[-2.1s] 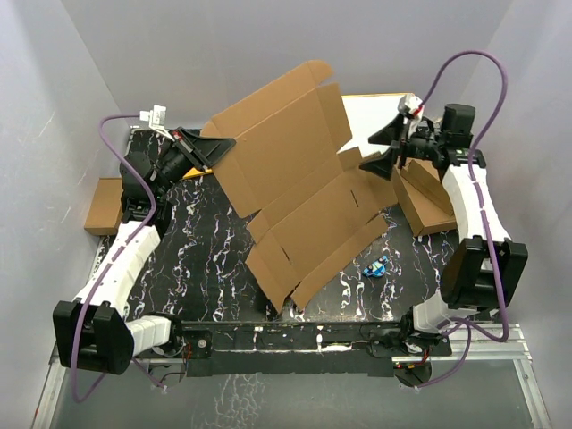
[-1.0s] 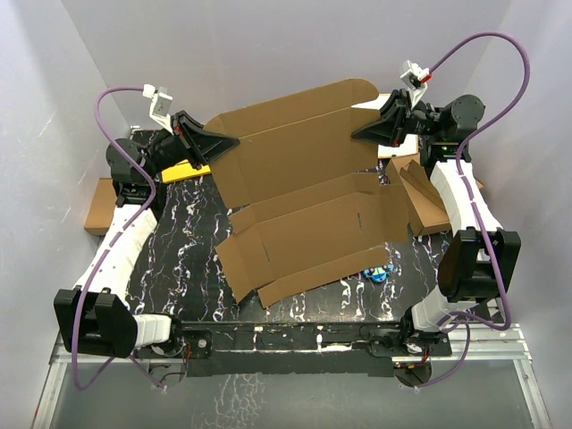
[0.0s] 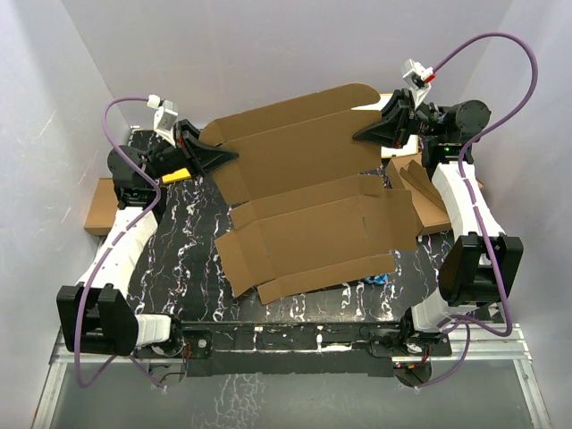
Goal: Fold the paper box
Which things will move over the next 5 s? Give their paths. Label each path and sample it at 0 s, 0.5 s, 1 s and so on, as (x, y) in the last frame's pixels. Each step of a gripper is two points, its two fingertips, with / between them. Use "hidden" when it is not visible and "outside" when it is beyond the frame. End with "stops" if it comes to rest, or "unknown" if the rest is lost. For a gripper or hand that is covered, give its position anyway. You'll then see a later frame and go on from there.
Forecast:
unfolded brown cardboard box: (308, 194) (307, 194) (295, 181) (294, 168) (298, 159) (300, 153) (302, 148) (301, 143) (298, 143) (293, 144) (291, 156)
robot's left gripper: (237, 148)/(238, 152) (239, 151)/(239, 152) (230, 145)/(230, 145) (222, 132)/(223, 132) (249, 137)/(249, 137) (263, 140)/(264, 140) (261, 138)/(262, 138) (266, 138)/(266, 137) (263, 143)/(263, 142) (257, 147)/(257, 146) (258, 160)/(258, 159)
robot's right gripper: (353, 134)/(353, 133) (354, 137)/(353, 128) (376, 140)/(382, 128) (322, 175)/(325, 178) (308, 169)/(310, 179) (308, 168)/(309, 183) (310, 173)/(312, 189) (309, 169)/(309, 186) (310, 166)/(308, 182) (309, 166)/(308, 178) (308, 172)/(309, 184)

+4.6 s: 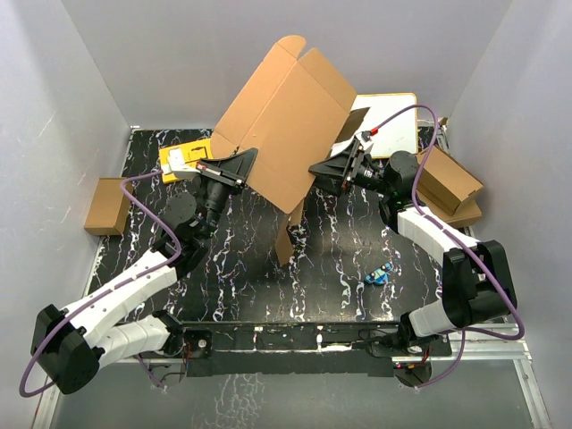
unfolded brown cardboard box: (291, 145) (290, 160) (295, 174) (297, 185) (297, 195) (298, 203) (301, 205) (292, 178) (282, 133) (293, 142) (282, 142)
robot's left gripper: (257, 149)/(257, 149) (260, 164)/(261, 164) (268, 182)/(268, 182) (269, 194)/(269, 194) (270, 200)/(270, 200) (271, 209)/(272, 208) (272, 210)/(272, 209) (267, 190)/(268, 189) (237, 124)/(238, 124) (249, 126)/(250, 126) (224, 119)/(224, 118)
robot's right gripper: (309, 168)/(308, 179) (309, 176)/(310, 190) (315, 192)/(318, 201) (317, 203)/(317, 205) (326, 206)/(330, 216) (338, 199)/(342, 211) (348, 195)/(348, 197) (348, 175)/(352, 190) (356, 171)/(364, 159) (368, 177)/(381, 154) (372, 175)/(385, 158)

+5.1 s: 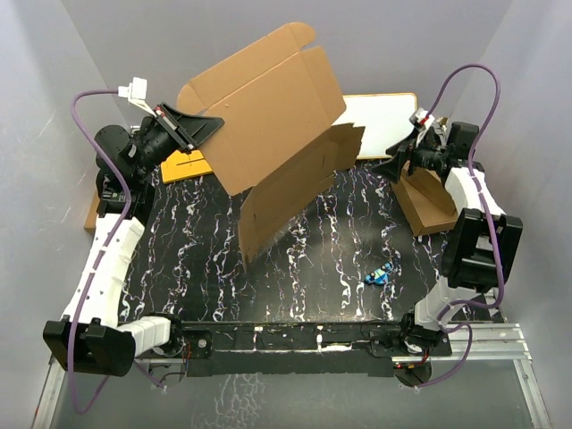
unfolded brown cardboard box: (277, 140) (278, 141) (275, 146) (275, 173) (276, 203) (276, 220) (278, 227) (279, 226) (280, 224) (281, 221) (283, 218)
robot's left gripper: (222, 118)/(223, 118) (219, 118)/(219, 118) (213, 117)/(214, 117) (205, 131)/(206, 131) (215, 176)/(216, 177) (220, 192)/(220, 192) (224, 201)/(224, 201) (224, 199)/(225, 199) (224, 192)/(224, 192) stops
robot's right gripper: (372, 168)/(385, 152) (354, 162)/(363, 146) (359, 160)/(359, 159) (362, 177)/(362, 176) (352, 195)/(352, 195) (351, 211)/(351, 211) (351, 214)/(351, 213) (352, 213)/(352, 213) (352, 210)/(354, 209) (350, 194)/(358, 185) (355, 202)/(364, 191)

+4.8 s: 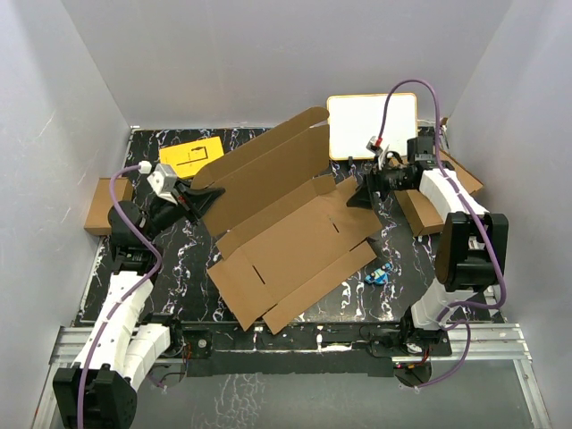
unfolded brown cardboard box: (283, 219) (282, 217) (282, 213) (282, 200) (282, 189) (283, 193) (287, 198) (292, 200) (296, 209) (297, 216) (284, 209)
robot's left gripper: (224, 186)/(224, 187) (224, 184)/(225, 185) (225, 180)/(225, 181) (225, 168)/(225, 169) (227, 165)/(228, 166) (227, 171)/(228, 172) (229, 171)/(229, 171) (234, 175)/(234, 174) (237, 183)/(237, 183) (232, 192)/(232, 191) (217, 196)/(217, 195)
robot's right gripper: (347, 202)/(356, 190) (357, 200)/(366, 189) (360, 195)/(360, 194) (360, 174)/(361, 173) (357, 178)/(357, 178) (357, 184)/(358, 183) (358, 185)/(359, 184) (359, 184)/(360, 183) (359, 181)/(360, 181) (357, 181)/(364, 175) (366, 206)/(379, 194)

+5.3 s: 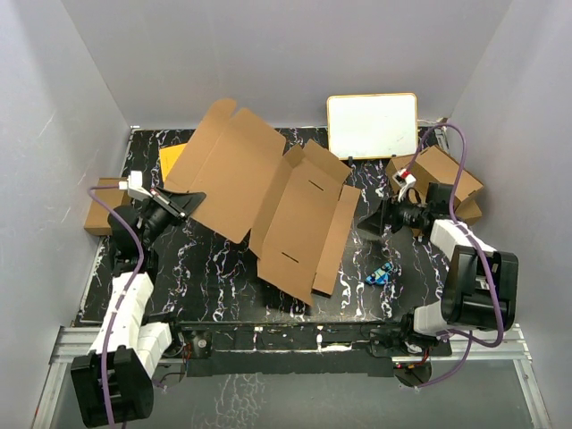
unfolded brown cardboard box: (265, 199) (254, 199) (255, 203) (255, 202) (255, 198) (260, 188) (261, 177) (259, 172) (256, 168) (247, 162) (234, 145)
robot's left gripper: (204, 193)/(204, 193) (194, 203)/(194, 202) (195, 206)/(195, 206) (196, 204)/(196, 204) (194, 199)/(195, 198) (200, 189)/(201, 189) (200, 168)/(201, 168) (198, 163)/(198, 163) (193, 157)/(194, 158) (188, 154)/(188, 154) (179, 147)/(179, 147)
robot's right gripper: (358, 223)/(371, 217) (353, 216)/(365, 220) (342, 221)/(350, 219) (307, 262)/(306, 243) (301, 286)/(295, 264) (318, 248)/(318, 227) (354, 176)/(366, 157) (352, 203)/(364, 196) (333, 210)/(344, 209) (328, 213)/(339, 217) (326, 212)/(335, 218)

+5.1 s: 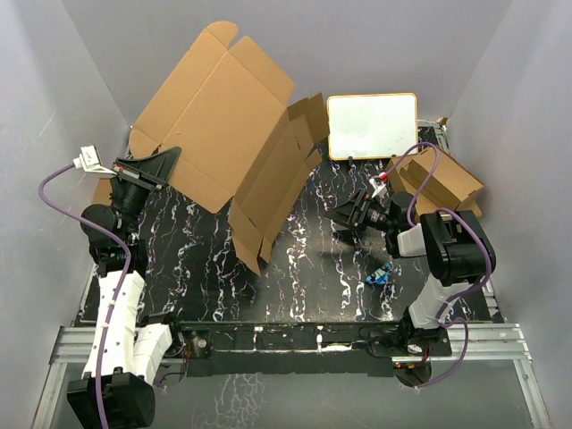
unfolded brown cardboard box: (232, 142) (238, 115) (244, 111) (246, 113) (254, 130) (263, 160) (270, 192) (270, 197) (270, 198) (268, 204) (273, 206)
robot's left gripper: (177, 146)/(177, 145) (165, 122)/(165, 122) (161, 112)/(161, 112) (160, 111)/(160, 111) (174, 131)/(174, 131) (209, 173)/(209, 173) (221, 187)/(221, 187) (221, 188)/(221, 188) (222, 186)/(223, 185) (214, 188)/(215, 188) (214, 186)/(214, 186)
robot's right gripper: (325, 212)/(334, 218) (321, 202)/(323, 210) (317, 176)/(315, 180) (319, 169)/(318, 171) (329, 180)/(329, 180) (327, 205)/(328, 206) (327, 225)/(331, 227) (323, 225)/(333, 227) (315, 234)/(329, 230) (322, 251)/(332, 239) (350, 240)/(360, 226)

